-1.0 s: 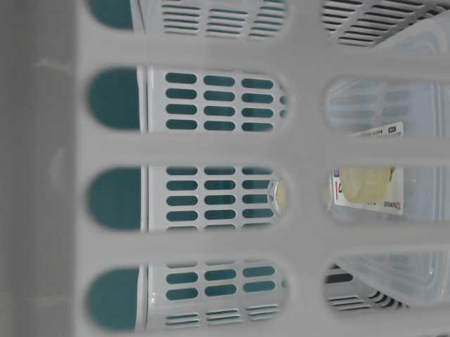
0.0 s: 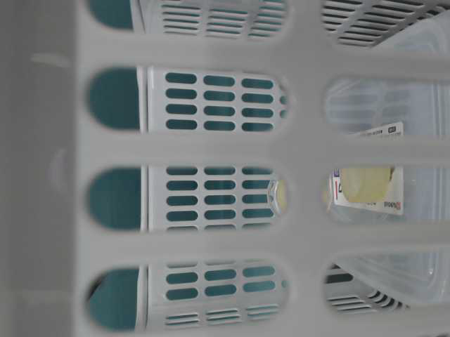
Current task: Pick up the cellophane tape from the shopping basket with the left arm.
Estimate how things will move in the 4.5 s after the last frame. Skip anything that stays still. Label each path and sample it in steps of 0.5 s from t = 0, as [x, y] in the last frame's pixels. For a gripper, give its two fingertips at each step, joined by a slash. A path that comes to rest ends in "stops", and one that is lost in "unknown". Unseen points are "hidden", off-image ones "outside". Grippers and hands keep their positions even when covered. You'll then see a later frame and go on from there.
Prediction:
yellowish cellophane tape roll: [366, 177] [366, 177] [366, 177] [366, 177] [343, 176] [285, 173] [106, 166] [67, 167] [71, 174] [77, 176]
black robot gripper: outside [193, 202]/[184, 192] [288, 178]/[265, 169] [383, 174]/[351, 165] [375, 175]/[350, 166] [303, 171]/[283, 164] outside outside outside outside

